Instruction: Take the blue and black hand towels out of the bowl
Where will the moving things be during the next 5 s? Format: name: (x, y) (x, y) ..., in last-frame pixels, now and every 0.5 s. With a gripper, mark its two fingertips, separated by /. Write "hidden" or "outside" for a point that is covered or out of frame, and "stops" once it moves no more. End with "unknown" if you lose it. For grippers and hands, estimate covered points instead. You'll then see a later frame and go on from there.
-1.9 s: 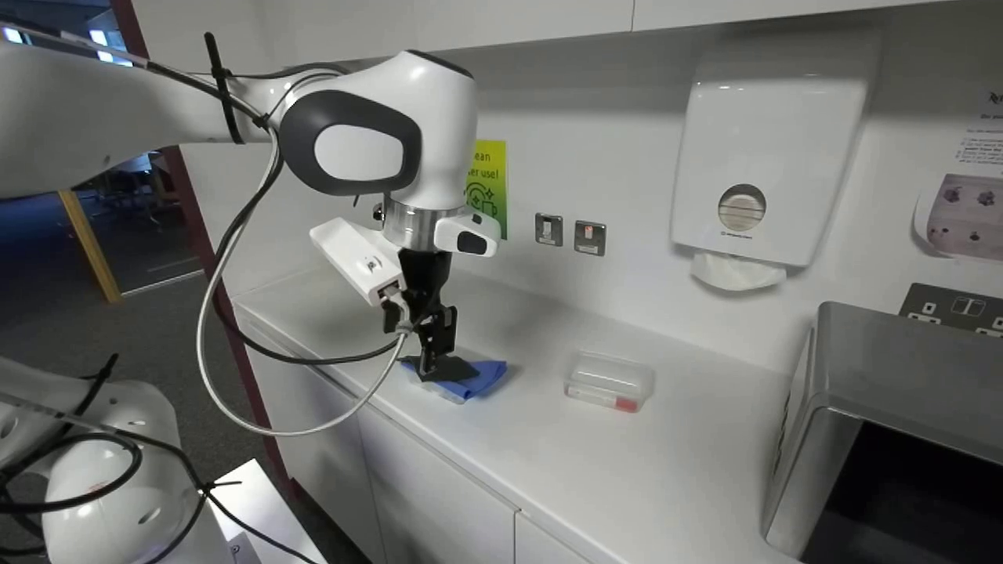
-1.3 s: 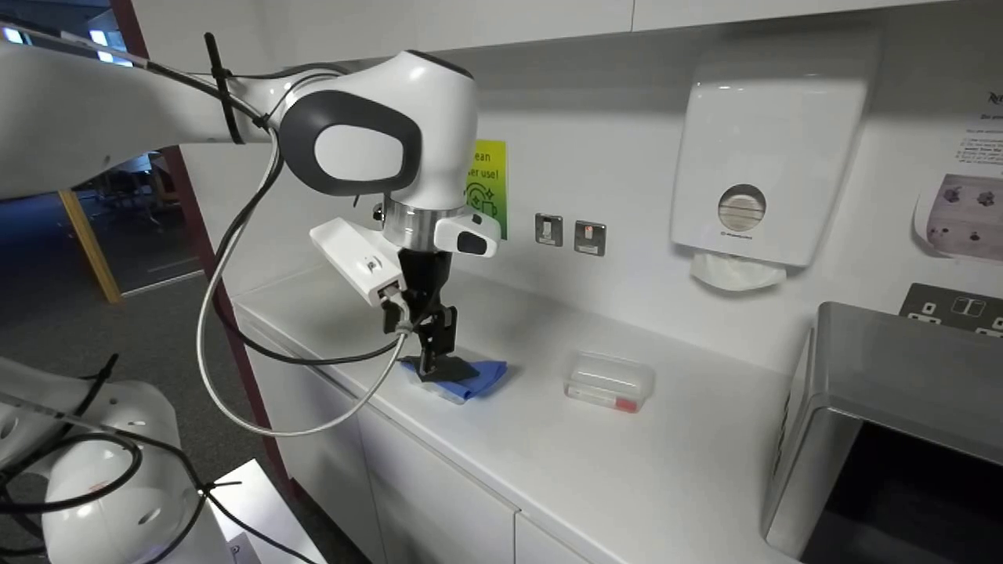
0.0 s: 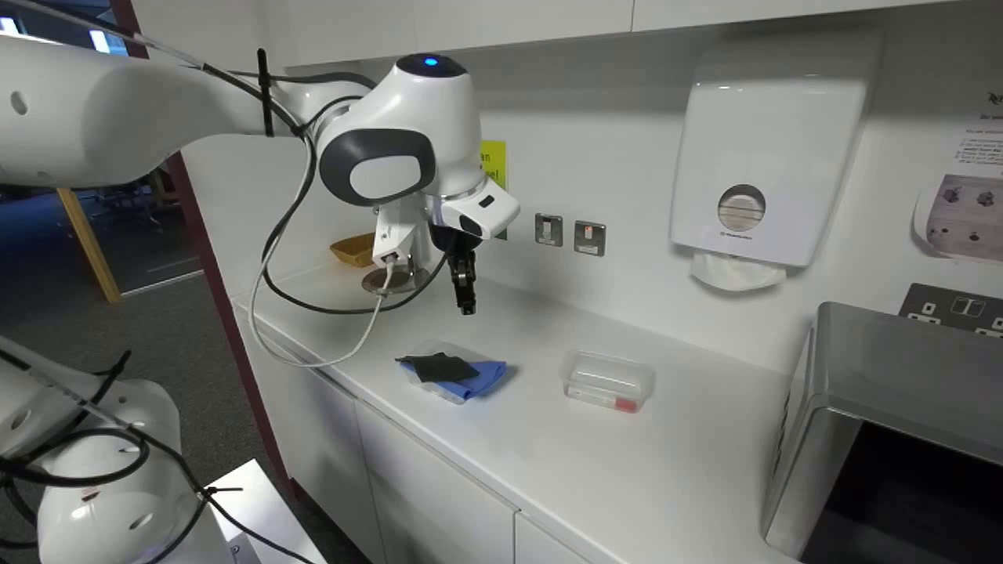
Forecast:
black hand towel: (439, 368) (439, 368) (439, 368) (440, 368) (440, 368) (440, 368) (441, 368) (446, 366) (451, 365) (451, 351) (450, 336)
gripper: (471, 314)/(466, 274) (475, 308)/(475, 270) (478, 312)/(482, 273) (441, 356)/(462, 321) (417, 360)/(441, 327) (409, 359)/(431, 327) (402, 366)/(423, 334) (405, 370)/(427, 338) (430, 360)/(447, 325) (449, 349)/(458, 316) (454, 344)/(457, 332)

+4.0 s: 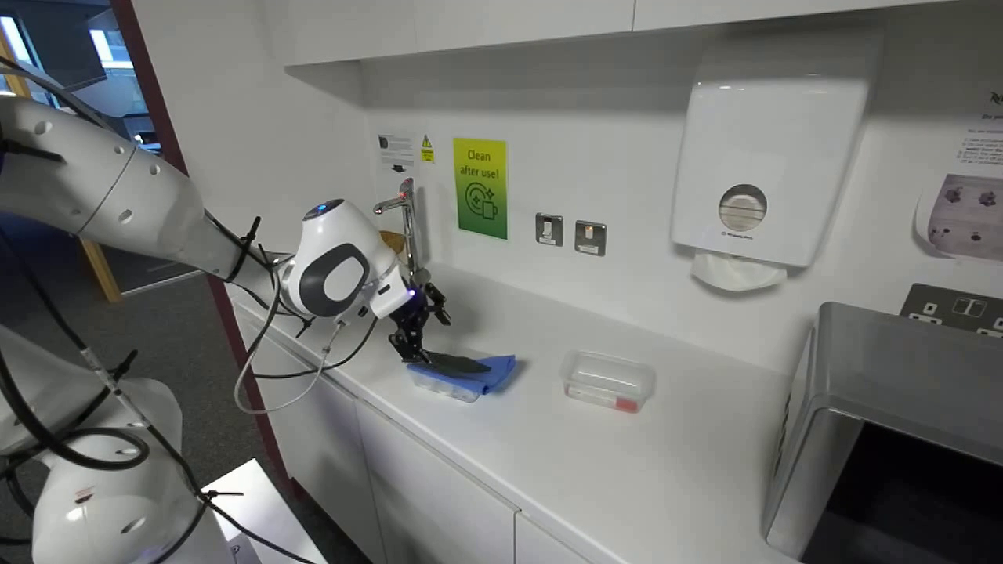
black hand towel: (451, 365) (451, 351) (450, 336) (449, 322) (436, 307) (424, 294) (407, 304) (391, 315) stops
gripper: (430, 360)/(447, 325) (449, 349)/(458, 316) (454, 344)/(457, 332) (449, 310)/(449, 308) (435, 284)/(435, 283) (422, 286)/(422, 285) (402, 303)/(401, 302) (394, 317)/(389, 306) (408, 341)/(404, 320) (376, 341)/(376, 325) (378, 343)/(378, 327)

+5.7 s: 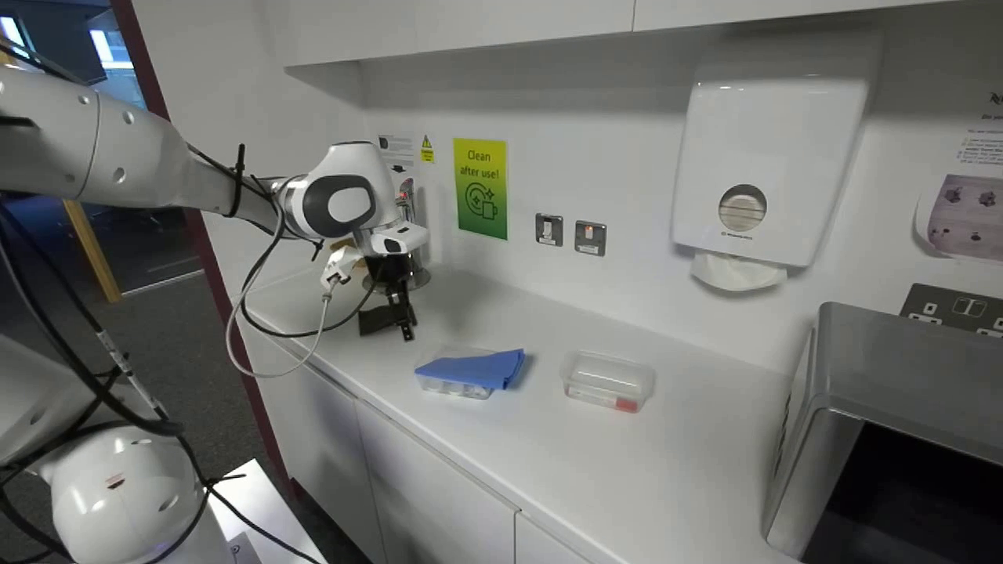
blue hand towel: (475, 368) (475, 368) (475, 368) (475, 368) (475, 368) (474, 366) (471, 360) (464, 351) (453, 325) (449, 312) (449, 305)
gripper: (411, 340)/(408, 320) (438, 353)/(437, 323) (455, 369)/(456, 334) (483, 396)/(487, 358) (494, 404)/(497, 367) (499, 384)/(501, 362) (501, 367)/(501, 366) (499, 343)/(499, 342) (478, 285)/(477, 285) (458, 252)/(458, 252) (459, 252)/(458, 252)

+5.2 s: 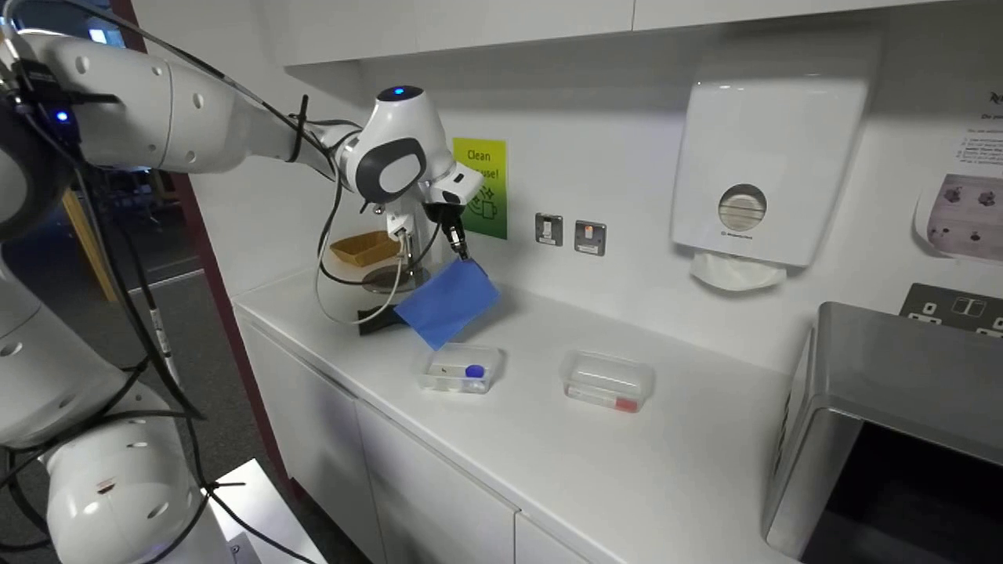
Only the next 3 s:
blue hand towel: (448, 302) (459, 306) (455, 300) (448, 301) (454, 318) (462, 331) (464, 334)
gripper: (466, 259)/(466, 258) (480, 268)/(480, 267) (473, 259)/(472, 259) (463, 261)/(463, 261) (478, 288)/(477, 285) (476, 297)/(473, 282) (426, 293)/(428, 276)

